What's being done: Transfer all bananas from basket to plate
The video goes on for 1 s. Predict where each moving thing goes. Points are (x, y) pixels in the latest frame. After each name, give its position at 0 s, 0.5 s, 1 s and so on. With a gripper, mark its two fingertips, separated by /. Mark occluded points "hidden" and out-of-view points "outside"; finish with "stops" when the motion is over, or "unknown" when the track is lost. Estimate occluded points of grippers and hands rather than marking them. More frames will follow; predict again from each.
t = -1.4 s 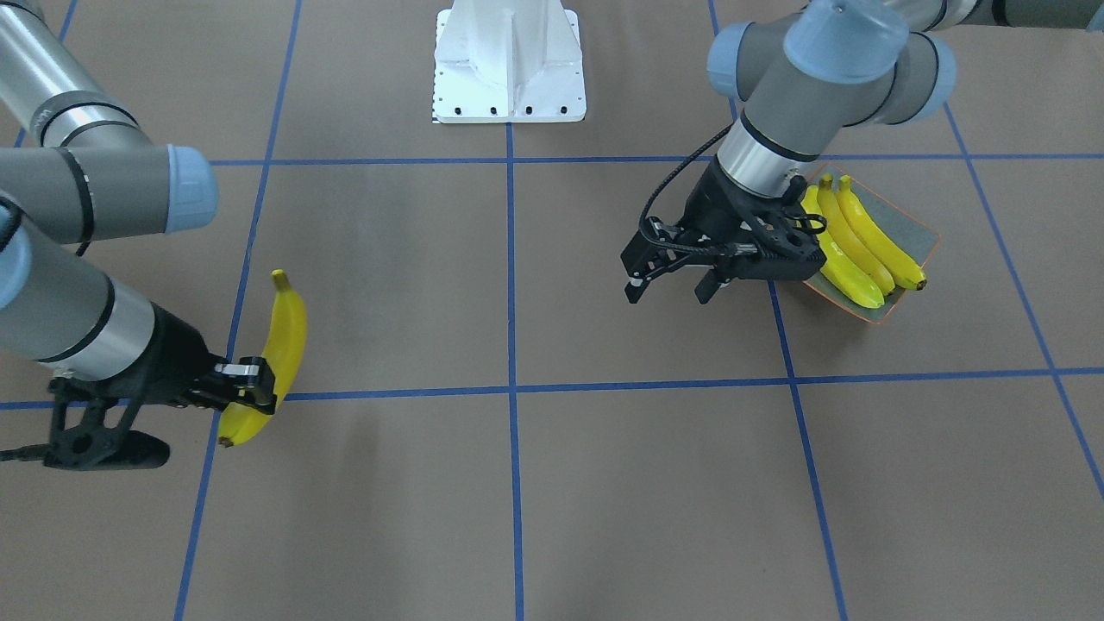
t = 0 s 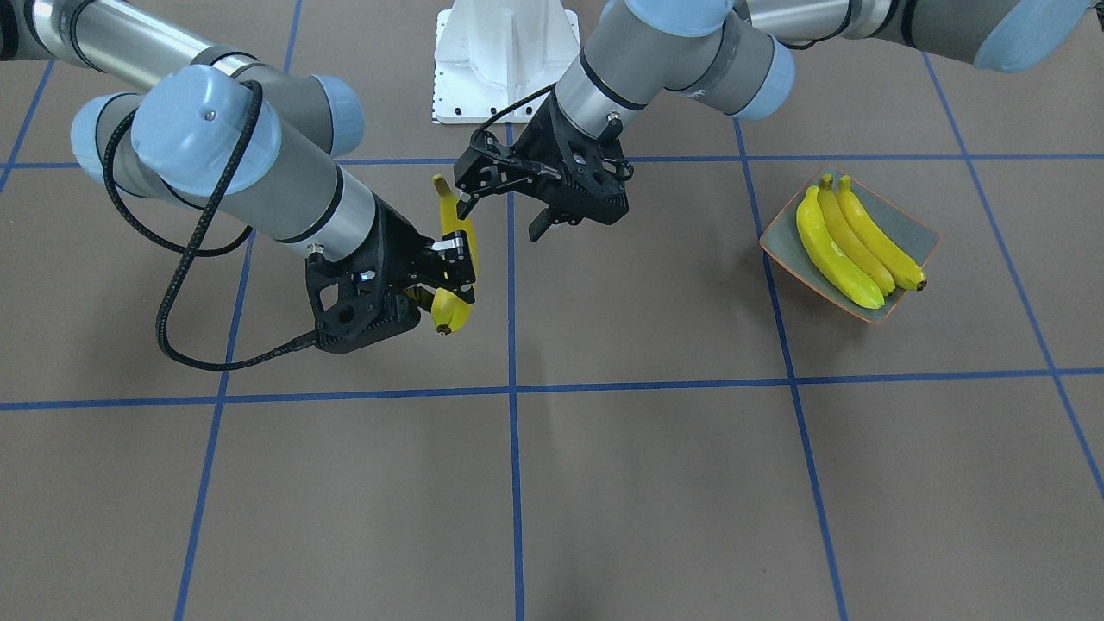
yellow banana: (455, 255) (471, 243) (474, 239)
robot's left gripper: (528, 237)/(462, 217) (518, 238)/(452, 218) (505, 243)/(440, 225)
robot's right gripper: (466, 298)/(437, 309) (484, 274)/(455, 286) (486, 269)/(457, 282)

